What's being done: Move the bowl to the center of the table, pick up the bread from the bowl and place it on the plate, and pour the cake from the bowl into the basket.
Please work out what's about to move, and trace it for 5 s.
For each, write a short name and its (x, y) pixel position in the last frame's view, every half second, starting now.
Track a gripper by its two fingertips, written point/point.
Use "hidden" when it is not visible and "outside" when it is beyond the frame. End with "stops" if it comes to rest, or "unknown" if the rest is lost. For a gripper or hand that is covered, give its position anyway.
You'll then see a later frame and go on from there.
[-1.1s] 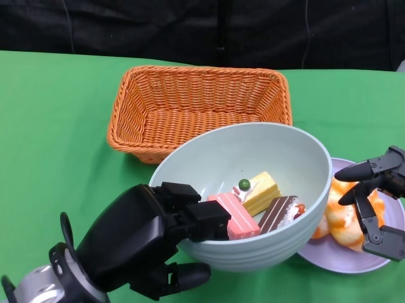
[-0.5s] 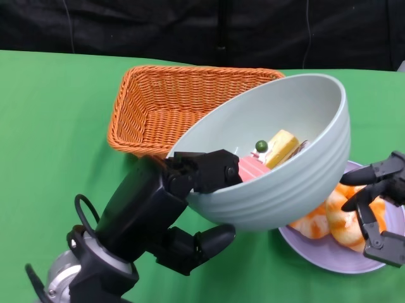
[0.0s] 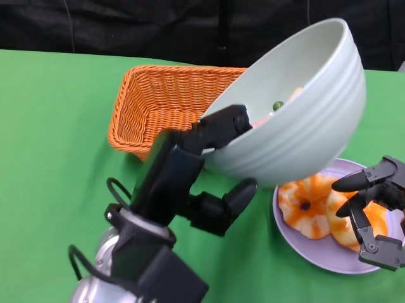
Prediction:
pale blue bowl: (287, 107) (272, 77) (251, 60) (224, 59) (193, 67) (192, 68) (190, 65) (198, 58) (208, 54) (219, 52) (224, 72)
coral striped cake slice: (263, 131) hidden (198, 128) hidden hidden hidden hidden hidden hidden hidden hidden
left gripper: (255, 182)/(253, 134) (253, 143)/(239, 96) (236, 107)/(211, 70) (208, 91)/(184, 62) (173, 90)/(158, 66) (163, 88)/(156, 66) (156, 83)/(154, 63) (162, 76)/(161, 56) (172, 75)/(168, 53) (185, 81)/(172, 55) (195, 111)/(178, 80)
right gripper: (337, 215)/(332, 186) (339, 219)/(332, 191) (338, 224)/(331, 197) (336, 228)/(329, 201) (333, 232)/(326, 205) (330, 239)/(322, 212) (328, 244)/(319, 218) (330, 248)/(320, 222) (331, 251)/(321, 225) stops

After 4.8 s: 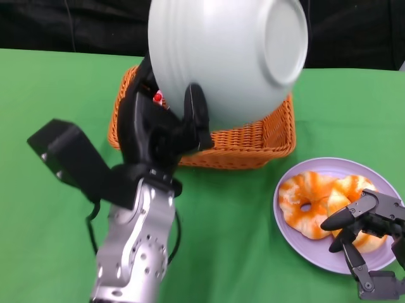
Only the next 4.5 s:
pale blue bowl: (226, 51) (222, 103) (215, 153) (200, 184) (188, 208) (177, 218) (170, 219) stops
left gripper: (193, 84)/(175, 57) (199, 153)/(181, 114) (199, 218)/(185, 170) (185, 259)/(190, 227) (170, 287)/(187, 267) (153, 295)/(177, 275) (147, 300)/(190, 262) (153, 301)/(205, 250) (149, 300)/(184, 271) (146, 299)/(166, 288)
right gripper: (330, 251)/(321, 227) (329, 249)/(320, 226) (329, 247)/(319, 223) (329, 242)/(319, 218) (329, 239)/(318, 214) (325, 237)/(314, 211) (312, 237)/(303, 207) (300, 248)/(297, 222) (295, 271)/(303, 264) (291, 290)/(308, 297)

